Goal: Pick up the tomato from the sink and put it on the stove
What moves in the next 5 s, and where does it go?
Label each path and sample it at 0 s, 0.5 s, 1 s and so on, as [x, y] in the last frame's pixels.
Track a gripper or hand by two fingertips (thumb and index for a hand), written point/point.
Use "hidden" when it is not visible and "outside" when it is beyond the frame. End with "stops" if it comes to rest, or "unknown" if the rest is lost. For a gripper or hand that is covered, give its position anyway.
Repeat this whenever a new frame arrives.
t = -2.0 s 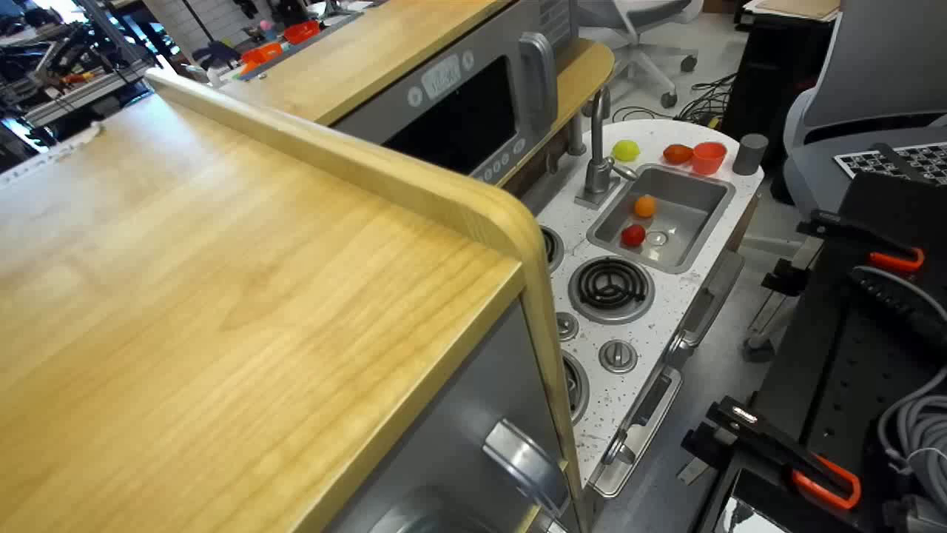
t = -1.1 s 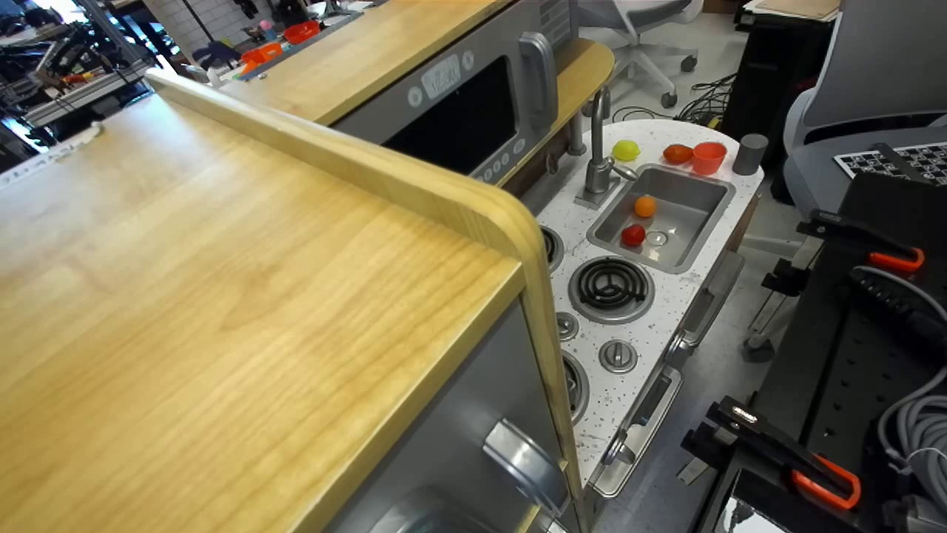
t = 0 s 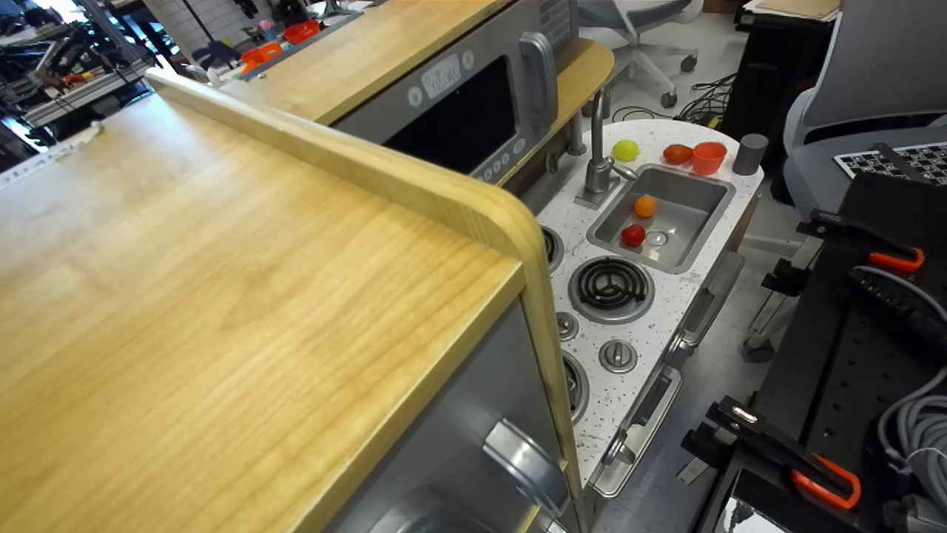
human hand: outside outside outside outside outside [942, 64]/[928, 101] [940, 64]/[922, 104] [909, 71]/[897, 109] [879, 84]/[873, 117] [857, 101]/[853, 132] [846, 107]/[840, 135]
gripper: outside [869, 2]/[856, 39] [859, 121]/[829, 160] [833, 147]/[794, 184] [791, 166]/[753, 201] [745, 167]/[714, 202] [711, 181]/[682, 215] [686, 194]/[659, 227] [676, 193]/[651, 226] [670, 202]/[646, 235] [666, 210]/[644, 243]

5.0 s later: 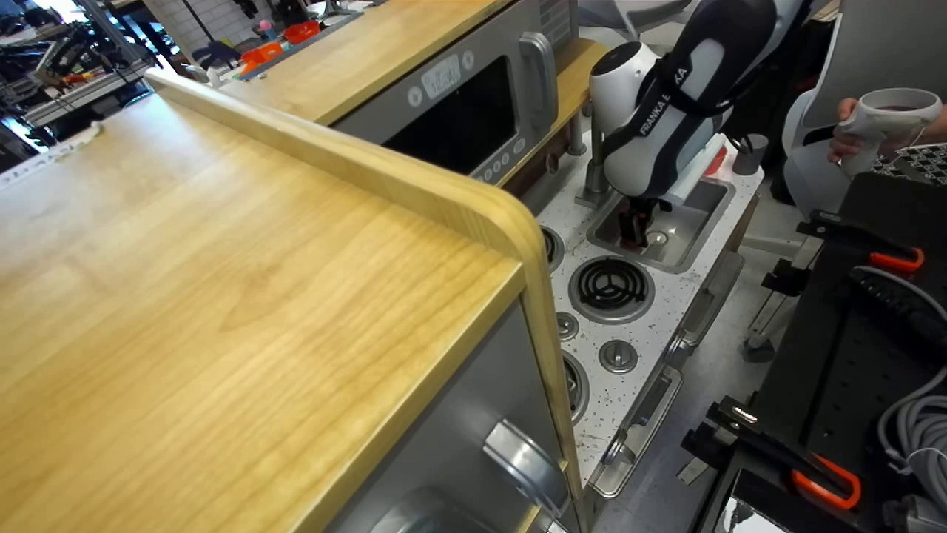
red toy tomato: [633, 235] [635, 236] [637, 237] [640, 232] [644, 227] [665, 200] [663, 221] [649, 248] [642, 252] [642, 250] [636, 255]
human hand: [846, 107]/[840, 135] [872, 103]/[861, 133] [898, 100]/[882, 131] outside outside outside outside outside outside outside outside
gripper: [666, 210]/[644, 243] [665, 216]/[643, 249] [654, 217]/[634, 250] [634, 230]/[622, 251] [645, 222]/[635, 238] [669, 189]/[658, 206] [663, 217]/[652, 235] [648, 243]/[639, 263] [638, 245]/[634, 266] stops

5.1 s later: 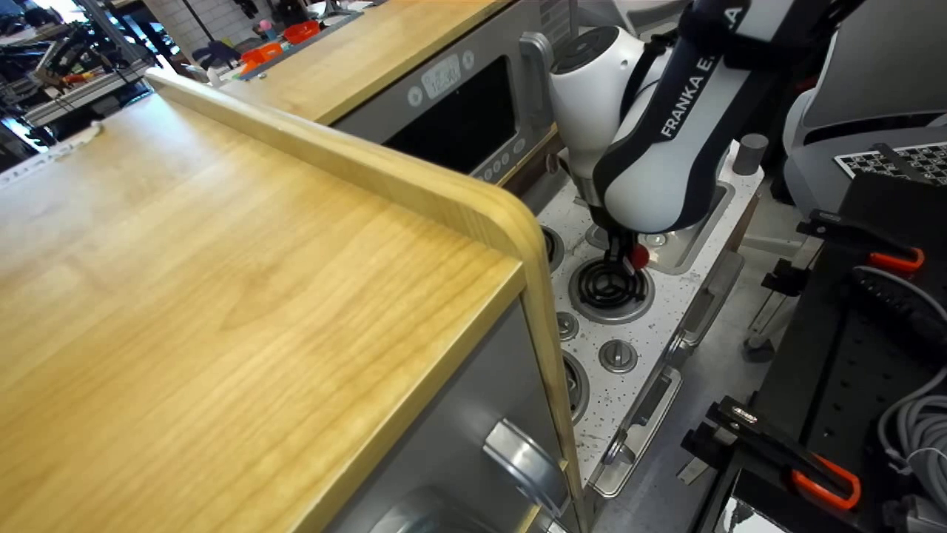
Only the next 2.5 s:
gripper: [632, 250]/[628, 271] [628, 259]/[625, 280] [634, 254]/[627, 291] [640, 221]/[630, 264] [691, 178]/[675, 219] [782, 119]/[763, 164]

